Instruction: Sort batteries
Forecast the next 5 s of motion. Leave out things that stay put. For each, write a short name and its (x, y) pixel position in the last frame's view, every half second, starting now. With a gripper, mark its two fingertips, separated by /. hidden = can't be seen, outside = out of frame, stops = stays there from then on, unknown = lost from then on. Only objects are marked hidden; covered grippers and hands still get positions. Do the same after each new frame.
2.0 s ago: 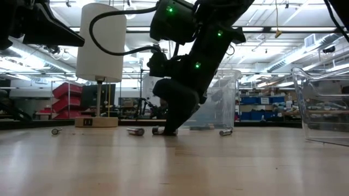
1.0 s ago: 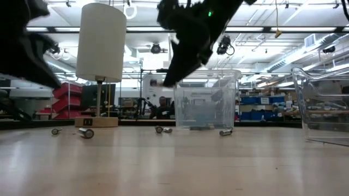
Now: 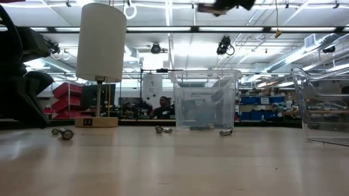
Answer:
cylindrical battery: (212, 9) hidden hidden hidden hidden hidden (345, 127) hidden hidden hidden hidden
cylindrical battery: (66, 134) (73, 133) (81, 133) (89, 133) stops
clear plastic bin with handle: (327, 106) (327, 106) (327, 106) (327, 106) (327, 106) (327, 106) (319, 107) stops
robot's left gripper: (45, 127)/(45, 127) (46, 126)/(46, 126) (48, 125)/(48, 125) (48, 125)/(48, 125) (50, 123)/(50, 123) stops
robot's right gripper: (217, 11)/(217, 13) outside outside outside outside outside outside outside outside outside outside

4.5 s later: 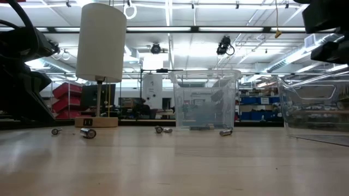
robot's left gripper: (51, 122)/(51, 122) (51, 122)/(51, 122) (51, 122)/(51, 122) (51, 122)/(51, 122) (51, 122)/(51, 122) (51, 122)/(51, 122) (75, 98)/(75, 98) (88, 109)/(83, 112) (84, 122)/(71, 129) (92, 124)/(79, 132) (93, 129)/(79, 135)
robot's right gripper: outside outside outside outside outside outside (319, 34)/(313, 37) (316, 34)/(310, 37) (315, 34)/(309, 37) (312, 34)/(306, 37) (312, 34)/(306, 37)

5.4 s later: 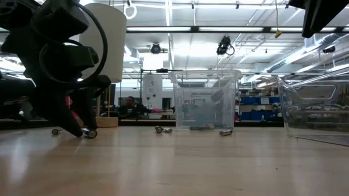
cylindrical battery: (89, 133) (89, 133) (89, 133) (97, 133) (102, 133) (104, 133) (104, 133) (102, 133) (102, 133) (122, 82) (160, 35)
robot's left gripper: (94, 130)/(80, 136) (93, 131)/(80, 136) (92, 131)/(81, 135) (89, 132)/(85, 133) (95, 126)/(95, 127) (103, 121)/(94, 124) (111, 124)/(99, 129) (106, 136)/(94, 141) (99, 139)/(96, 140) (116, 109)/(113, 109) (157, 39)/(156, 39)
robot's right gripper: (311, 34)/(306, 37) (311, 34)/(306, 37) (311, 34)/(305, 37) (311, 34)/(305, 37) (302, 23)/(297, 27) (301, 23)/(296, 27) (301, 23)/(295, 27) (299, 22)/(294, 26) (293, 19)/(288, 23) outside/(267, 3) outside

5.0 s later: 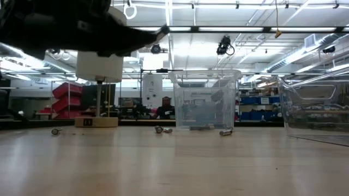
cylindrical battery: (160, 35) (183, 5) hidden hidden hidden hidden hidden hidden (224, 20) (256, 31) (311, 51)
robot's left gripper: (157, 39)/(156, 39) (187, 3)/(187, 3) outside outside (195, 1)/(196, 1) (195, 1)/(196, 1) outside (195, 4)/(197, 2) (192, 21)/(195, 20) (184, 31)/(186, 32) (181, 36)/(183, 37)
robot's right gripper: outside outside outside outside outside outside outside outside (215, 7)/(214, 8) (267, 29)/(265, 31) (341, 41)/(338, 43)

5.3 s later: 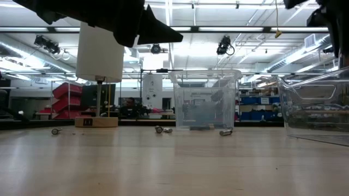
cylindrical battery: (344, 63) (344, 84) (344, 105) (344, 123) (346, 128) (343, 132) (326, 133) (312, 133) stops
cylindrical battery: (167, 130) (167, 130) (167, 130) (167, 130) (167, 130) (167, 130) (167, 130) (167, 130) (167, 130) (167, 130) (178, 130)
robot's left gripper: (179, 37)/(182, 39) (178, 42)/(180, 44) (175, 49)/(177, 51) (175, 49)/(177, 51) (175, 49)/(177, 52) (169, 64)/(170, 66) (160, 70)/(163, 73) (156, 93)/(163, 91) (154, 121)/(162, 119) (154, 127)/(163, 125) (150, 136)/(158, 134)
robot's right gripper: (346, 55)/(343, 56) outside outside outside/(348, 111) outside/(347, 109) (329, 79)/(325, 81) (296, 37)/(292, 41) stops

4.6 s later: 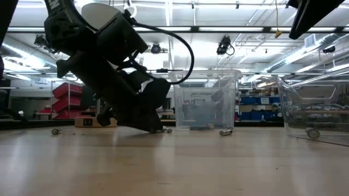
cylindrical battery: (159, 130) (157, 129) (157, 126) (170, 93) (191, 35) (196, 1) hidden hidden hidden hidden (202, 4)
cylindrical battery: (167, 130) (181, 130) (188, 130) (192, 130) stops
robot's left gripper: (153, 131)/(162, 128) (148, 138)/(154, 137) (148, 137)/(149, 137) (156, 109)/(158, 108) (192, 16)/(193, 14) (194, 1)/outside outside outside outside outside (194, 5)/outside
robot's right gripper: (297, 35)/(293, 38) (297, 35)/(293, 38) (294, 35)/(290, 38) (277, 25)/(273, 28) outside outside outside outside outside outside outside

